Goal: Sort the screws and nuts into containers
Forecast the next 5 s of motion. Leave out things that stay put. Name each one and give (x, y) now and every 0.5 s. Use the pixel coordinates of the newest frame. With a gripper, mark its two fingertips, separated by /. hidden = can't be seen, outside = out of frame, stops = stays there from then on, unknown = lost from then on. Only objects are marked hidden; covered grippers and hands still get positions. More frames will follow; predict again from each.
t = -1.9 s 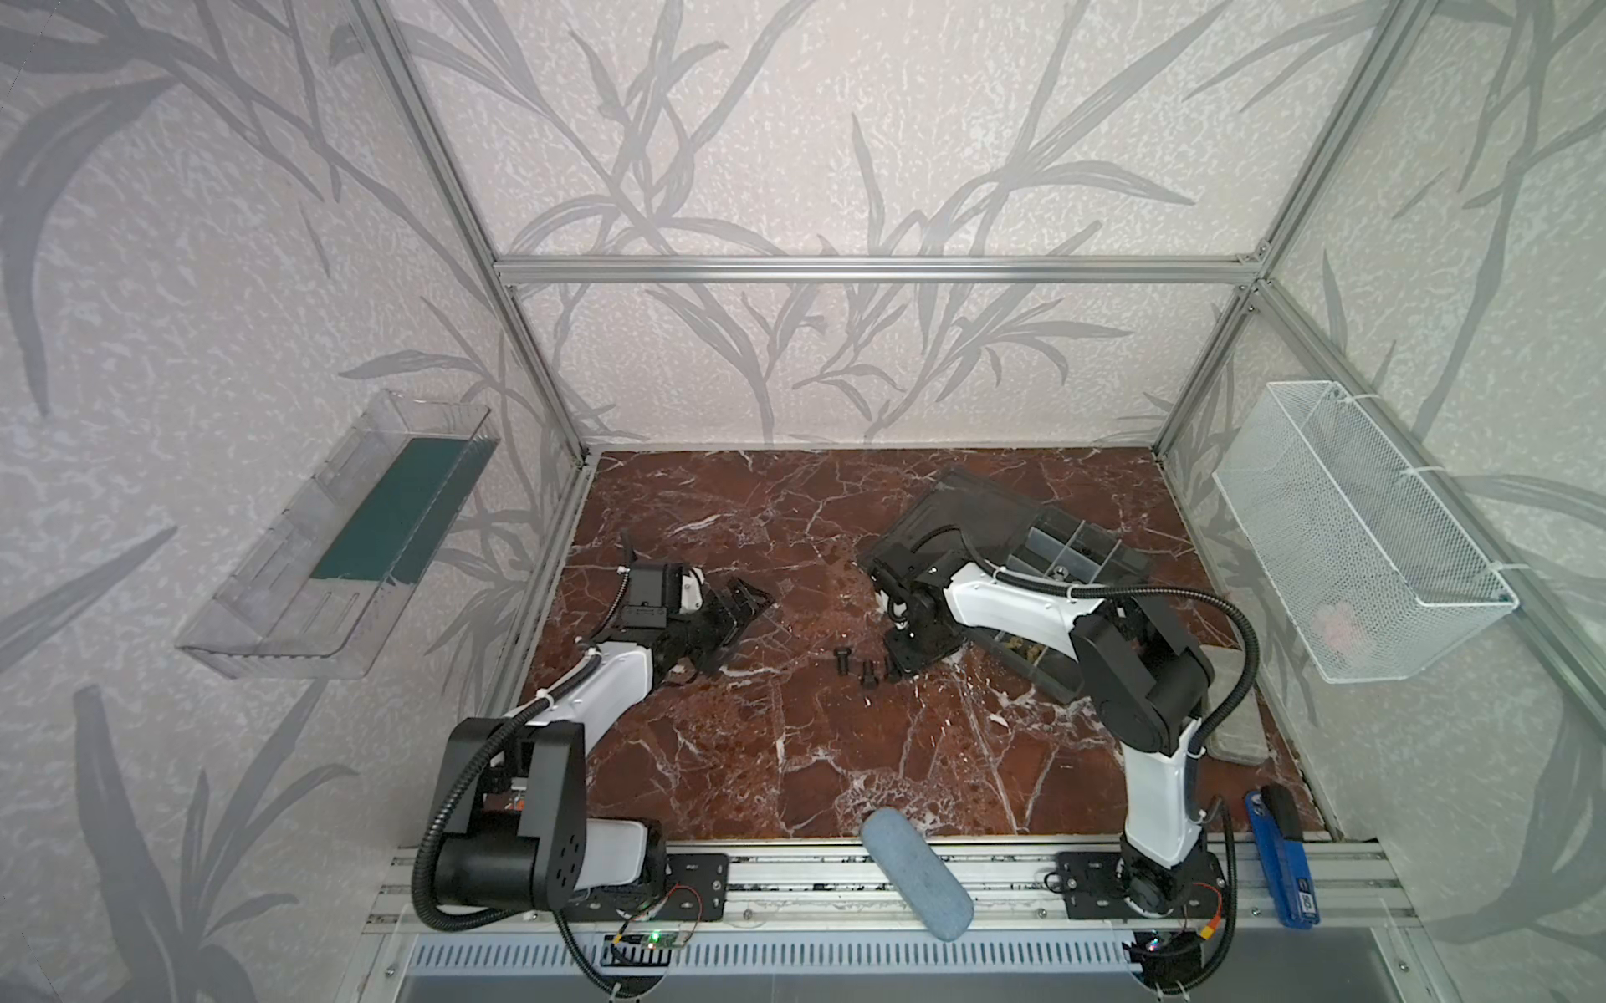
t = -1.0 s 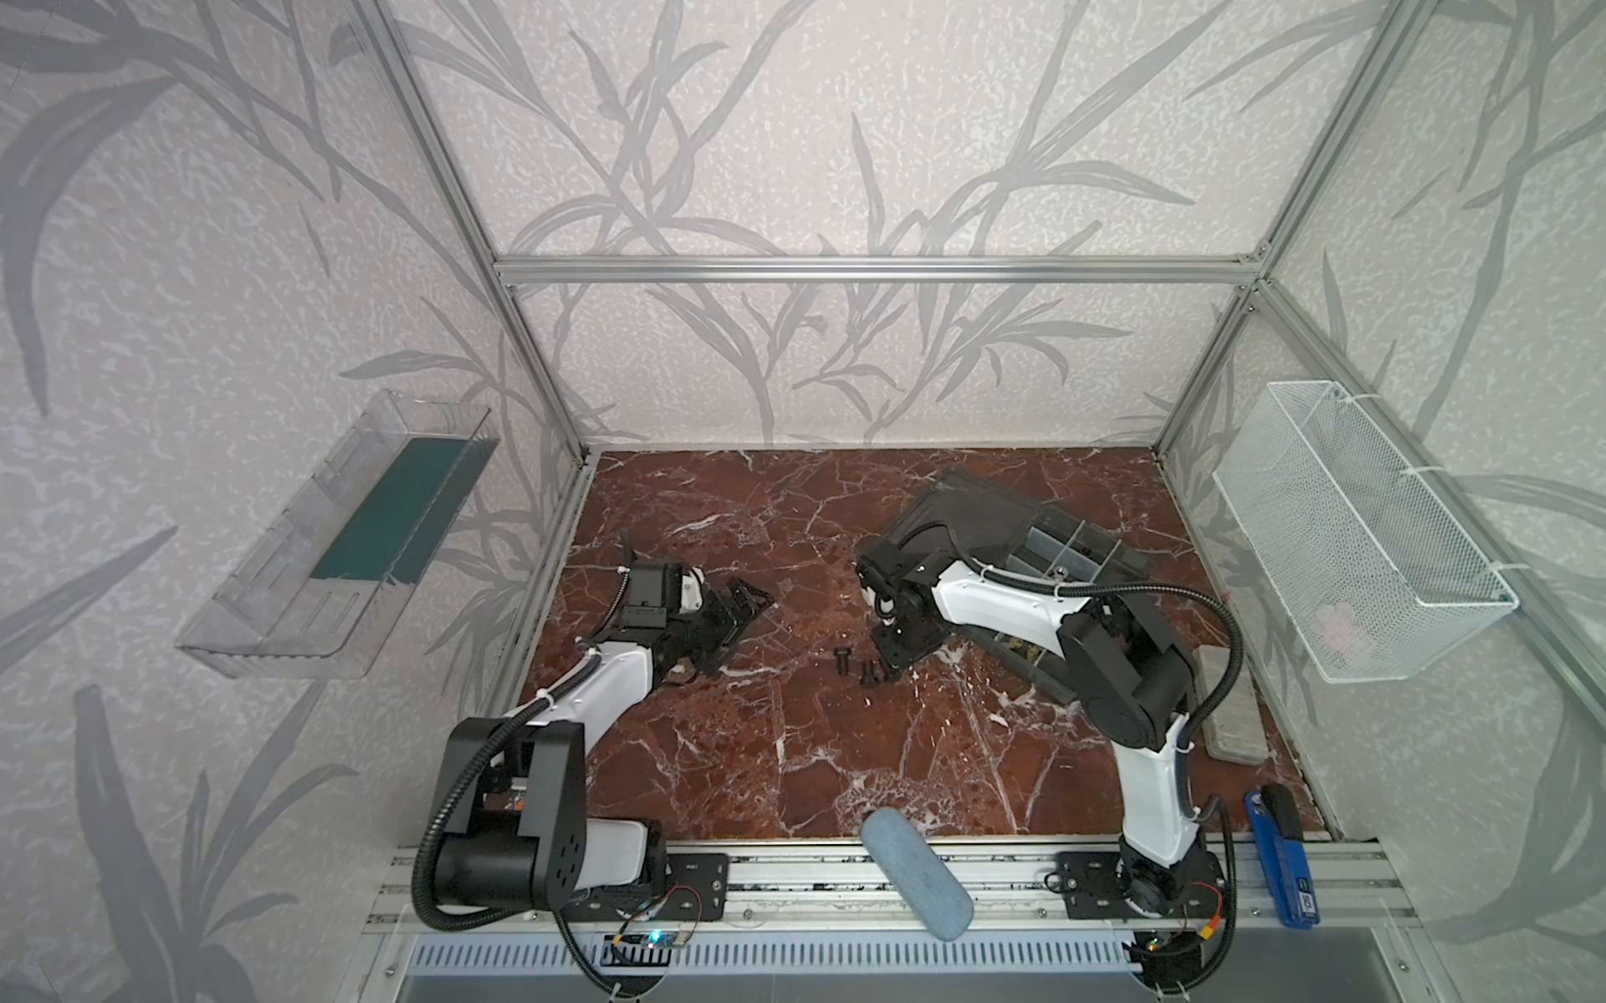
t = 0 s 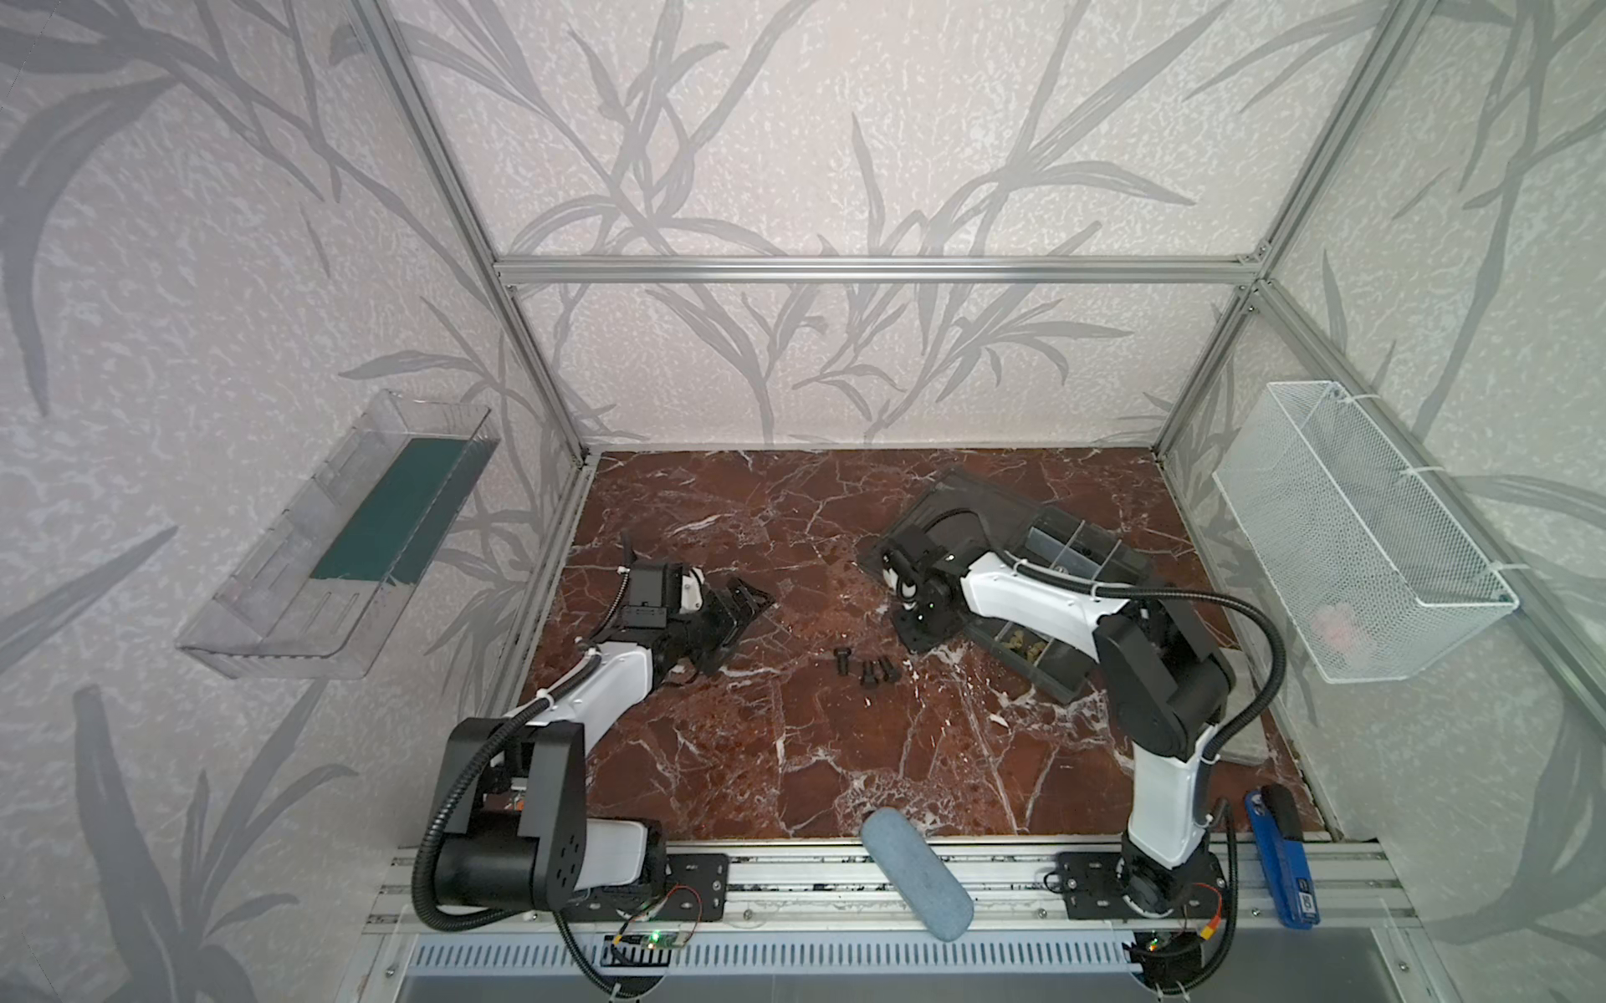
robot's right gripper: (914, 640)/(926, 634) (1060, 521)/(1075, 521) (1087, 536)/(1102, 537) (1084, 537)/(1102, 538) (1072, 533)/(1101, 535) (981, 580)/(1009, 573) (899, 676)/(927, 662) (879, 685)/(909, 673) (880, 687)/(910, 676) (884, 679)/(907, 671) (890, 677)/(904, 672)

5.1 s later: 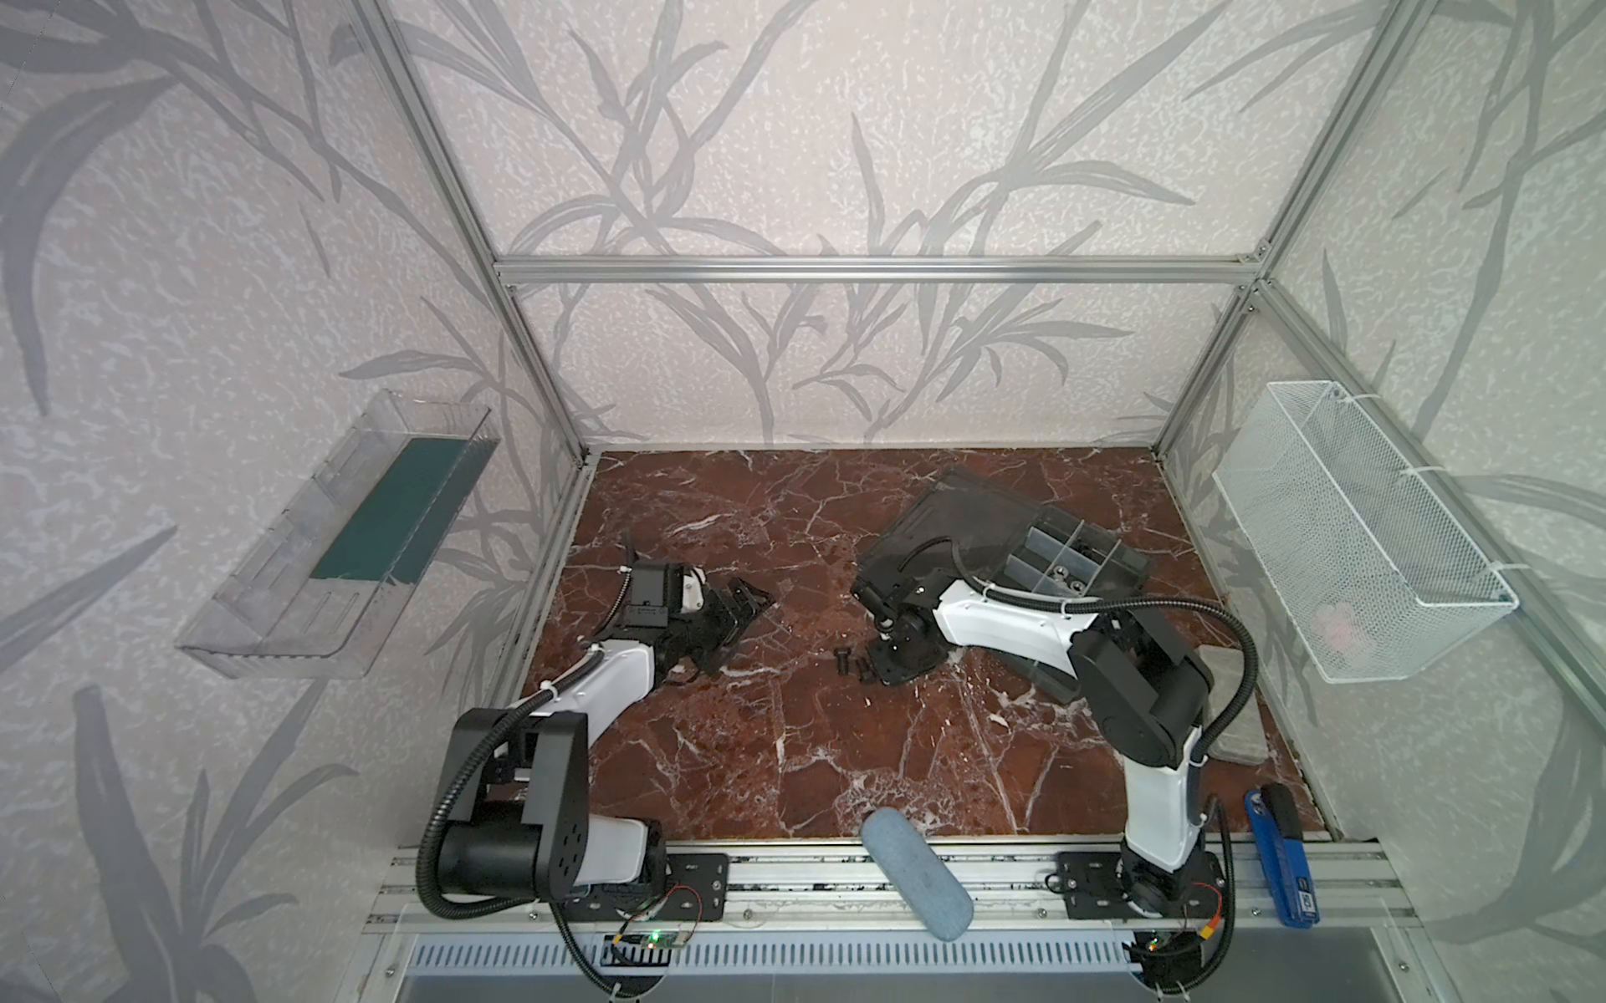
black screw: (886, 670) (907, 648) (952, 642) (1012, 647) (1072, 652) (1064, 653) (1067, 662) (1067, 662) hidden hidden hidden
robot's right gripper: (889, 676)/(902, 671) (894, 664)/(907, 658) (1005, 606)/(1020, 605) (1080, 616)/(1096, 618) (1085, 651)/(1102, 653) (1074, 654)/(1090, 656) (1063, 653)/(1093, 657) (980, 639)/(1010, 632) (875, 674)/(901, 658) (856, 680)/(882, 664) (860, 680)/(876, 669)

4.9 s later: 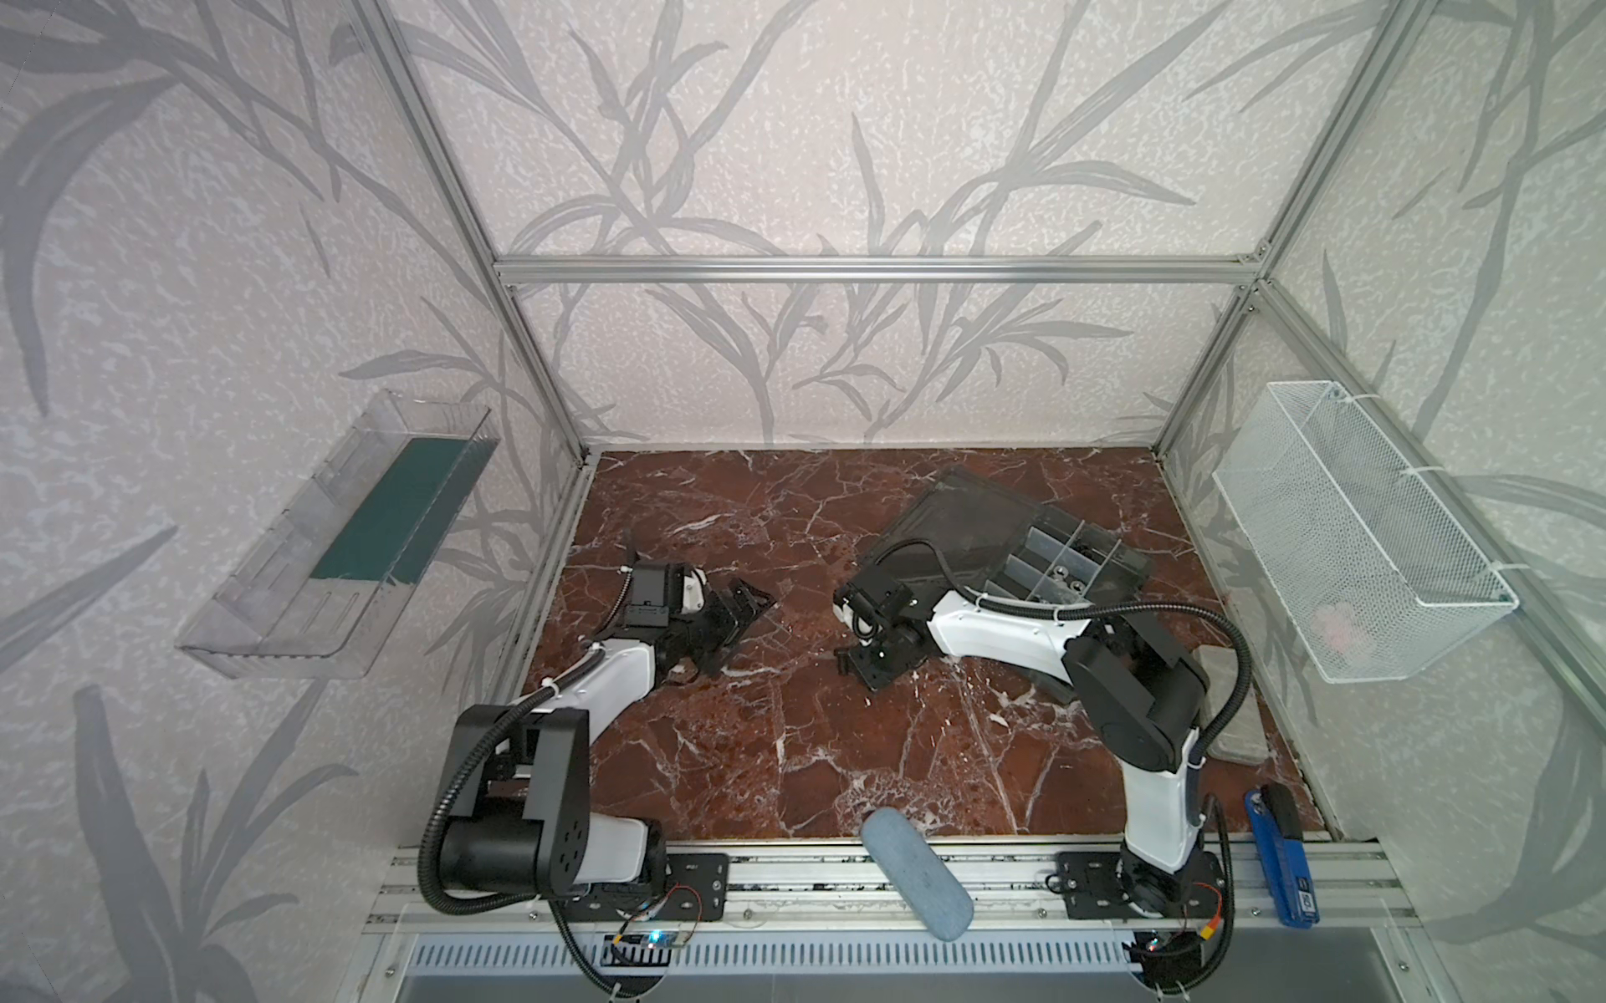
black screw: (866, 672) (866, 672) (956, 617) (1067, 639) (1071, 646) (1064, 646) (1070, 656) hidden hidden hidden hidden
robot's right gripper: (858, 679)/(876, 668) (867, 681)/(879, 672) (958, 606)/(973, 601) (1084, 643)/(1102, 645) (1088, 648)/(1105, 651) (1071, 633)/(1094, 636) (1010, 614)/(1046, 614) (878, 639)/(913, 629) (825, 645)/(860, 633) (825, 660)/(858, 646) (831, 660)/(852, 650)

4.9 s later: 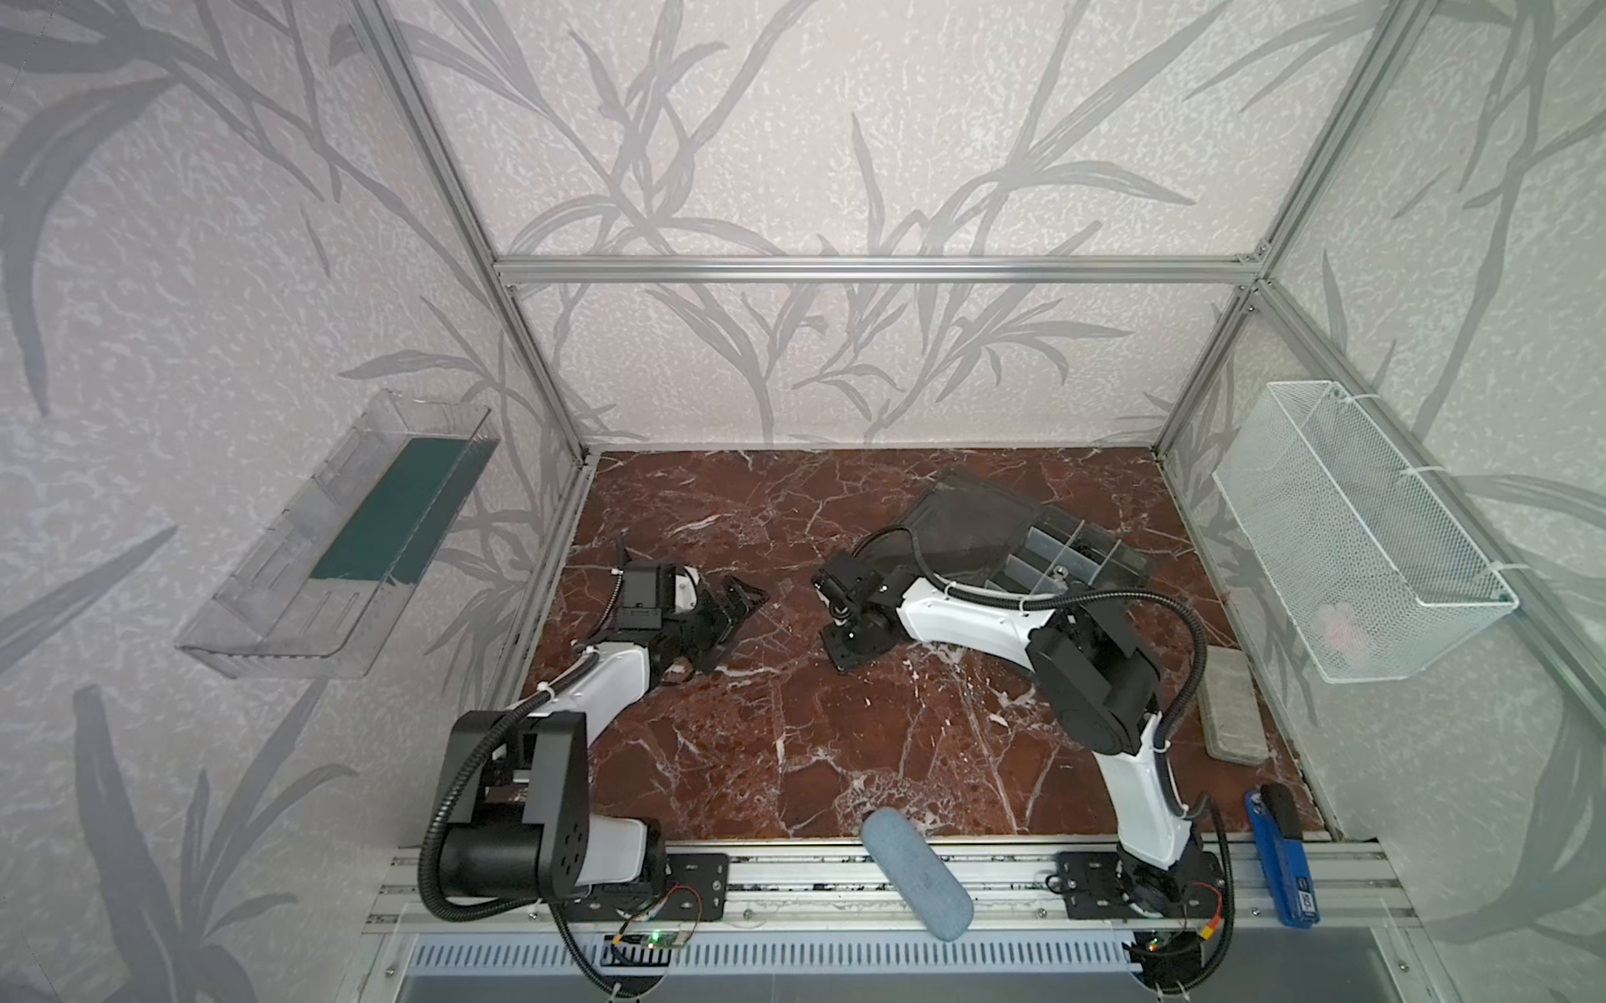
black screw: (841, 659) (854, 659) (956, 624) (1063, 625) (1075, 636) (1073, 646) stops
robot's left gripper: (737, 639)/(766, 596) (737, 643)/(766, 599) (737, 642)/(766, 599) (738, 642)/(766, 599) (737, 641)/(766, 598) (734, 637)/(765, 594) (693, 580)/(738, 552) (634, 579)/(696, 562) (618, 586)/(683, 573) stops
robot's right gripper: (831, 659)/(853, 649) (836, 658)/(848, 652) (934, 602)/(947, 598) (1095, 622)/(1110, 624) (1087, 629)/(1102, 631) (1071, 623)/(1105, 627) (1075, 600)/(1110, 601) (1060, 599)/(1093, 599) (1048, 585)/(1081, 583) (1037, 580)/(1095, 577) (1038, 579)/(1096, 576)

